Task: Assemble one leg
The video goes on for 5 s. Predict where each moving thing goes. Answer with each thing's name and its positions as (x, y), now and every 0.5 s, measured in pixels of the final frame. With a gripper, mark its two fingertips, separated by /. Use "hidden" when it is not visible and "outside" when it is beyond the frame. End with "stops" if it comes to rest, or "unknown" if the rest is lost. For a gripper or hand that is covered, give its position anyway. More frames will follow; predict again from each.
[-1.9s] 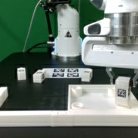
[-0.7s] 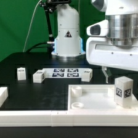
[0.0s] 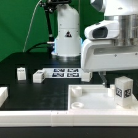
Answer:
gripper: (110, 87)/(137, 85) (114, 88)/(132, 85) (118, 87)/(129, 86) (118, 86)/(130, 88) (119, 86)/(129, 88) (114, 84)/(136, 90) (109, 87)/(137, 87) (111, 89)/(137, 86) (115, 89)/(131, 86) (118, 88)/(130, 87) (118, 88)/(130, 89)

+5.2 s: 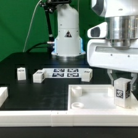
gripper: (118, 87)/(129, 89) (119, 87)/(128, 89) (110, 86)/(135, 89) (110, 88)/outside (112, 89)/(135, 86) (118, 88)/(128, 87) (118, 88)/(131, 88) (118, 87)/(129, 89) (119, 86)/(129, 90) (112, 86)/(136, 90) (110, 87)/(137, 89)

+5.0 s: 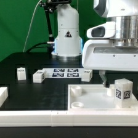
white table leg with tags: (123, 94) (123, 94) (123, 94) (122, 94) (122, 94) (122, 93) (123, 93) (123, 93) (123, 93) (122, 93) (120, 93)
white square tabletop: (101, 99) (101, 99) (100, 99) (99, 99) (101, 99) (100, 99) (100, 99) (100, 99) (100, 99) (99, 98) (97, 97)
gripper: (110, 87)/(137, 89) (109, 89)/(135, 88) (114, 89)/(129, 88) (116, 89)/(128, 89) (118, 88)/(129, 90) (120, 87)/(128, 90) (116, 86)/(135, 92) (114, 87)/outside (114, 89)/outside (114, 91)/(133, 87) (116, 90)/(129, 88)

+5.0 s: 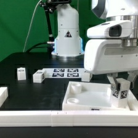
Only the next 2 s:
white table leg with tags: (120, 93) (121, 93) (120, 93) (110, 93) (109, 93)
white square tabletop: (97, 97) (98, 98) (98, 98) (90, 97) (90, 97)
gripper: (116, 90)/(129, 88) (118, 89)/(130, 89) (113, 88)/(126, 90) (104, 87)/(114, 90) (98, 86)/(119, 92)

